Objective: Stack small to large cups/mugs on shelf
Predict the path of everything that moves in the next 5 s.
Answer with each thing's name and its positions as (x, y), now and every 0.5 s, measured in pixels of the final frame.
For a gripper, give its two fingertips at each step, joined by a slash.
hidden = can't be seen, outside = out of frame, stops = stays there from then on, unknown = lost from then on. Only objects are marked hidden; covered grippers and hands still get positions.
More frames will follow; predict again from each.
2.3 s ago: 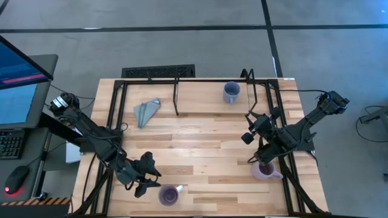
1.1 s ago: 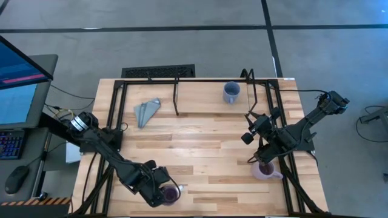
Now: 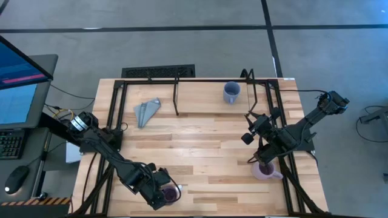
purple mug with white handle: (170, 194) (170, 194) (169, 194) (166, 195) (166, 192) (168, 185) (174, 171) (181, 153) (185, 143) stops
robot's left gripper: (162, 184)/(164, 193) (162, 183)/(165, 192) (161, 180)/(164, 188) (161, 178)/(164, 186) (163, 181)/(164, 182) (167, 176)/(167, 177) (177, 155)/(177, 155) (188, 134)/(188, 134) (190, 137)/(190, 137) stops

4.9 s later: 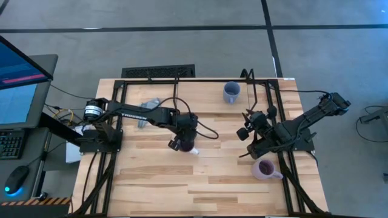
robot's left gripper: (191, 136)/(190, 138) (191, 134)/(190, 135) (191, 133)/(190, 135) (191, 132)/(189, 137) (189, 133)/(187, 138) (188, 132)/(186, 137) (181, 121)/(179, 127) (160, 118)/(159, 124) (158, 123)/(158, 129) (159, 126)/(159, 132) (158, 127)/(158, 133)
robot's right gripper: (242, 113)/(247, 110) (242, 113)/(246, 110) (242, 113)/(246, 110) (242, 114)/(246, 111) (242, 115)/(246, 111) (242, 115)/(246, 111) (241, 115)/(245, 112) (233, 119)/(237, 115) (218, 130)/(221, 126) (202, 141)/(204, 137) (195, 146)/(198, 142)

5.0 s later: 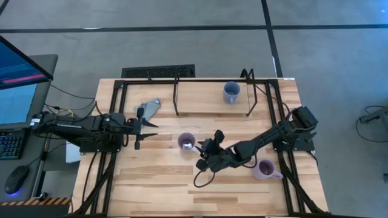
robot's right gripper: (195, 146)/(198, 142) (197, 150)/(200, 146) (197, 151)/(200, 147) (195, 153)/(198, 149) (195, 152)/(198, 149) (194, 157)/(198, 152) (192, 157)/(198, 150) (189, 151)/(195, 144) (187, 149)/(192, 142) (189, 147)/(191, 144) (189, 146)/(191, 144)

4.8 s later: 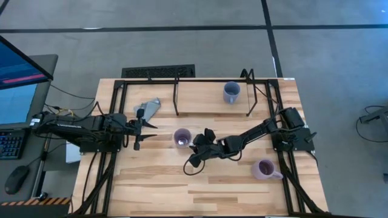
purple mug with white handle: (182, 138) (184, 134) (189, 125) (200, 109) (211, 93) (211, 85) (207, 82) (206, 78) (209, 81) (213, 85) (213, 88)
robot's right gripper: (189, 146)/(190, 144) (189, 144)/(190, 142) (194, 134)/(196, 132) (202, 118)/(205, 117) (217, 100)/(220, 99) (211, 95)/(214, 94) (211, 91)/(214, 90) (204, 86)/(207, 85) (209, 91)/(211, 90) (213, 94)/(215, 93) (215, 97)/(218, 97)

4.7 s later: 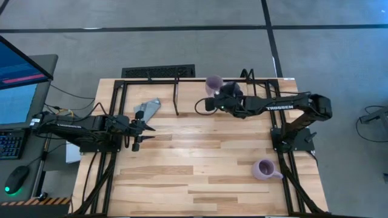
purple mug with white handle: (215, 85) (212, 90) (212, 92) stops
robot's right gripper: (214, 94)/(216, 94) (214, 99)/(216, 98) (210, 101)/(213, 101) stops

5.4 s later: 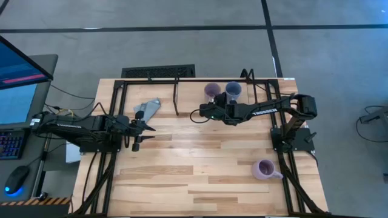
robot's left gripper: (156, 131)/(155, 136) (156, 131)/(155, 136) (156, 131)/(155, 136) (156, 131)/(155, 136) (156, 131)/(155, 136) (156, 131)/(155, 136) (156, 129)/(155, 134) (155, 126)/(155, 132) (155, 125)/(155, 130) stops
robot's right gripper: (208, 102)/(213, 101) (209, 103)/(214, 102) (209, 105)/(214, 104) (209, 108)/(214, 107) (211, 122)/(217, 120) (211, 139)/(215, 133) (227, 140)/(229, 134) (227, 141)/(229, 135) (225, 136)/(227, 130) (252, 146)/(255, 141) (264, 160)/(265, 153)

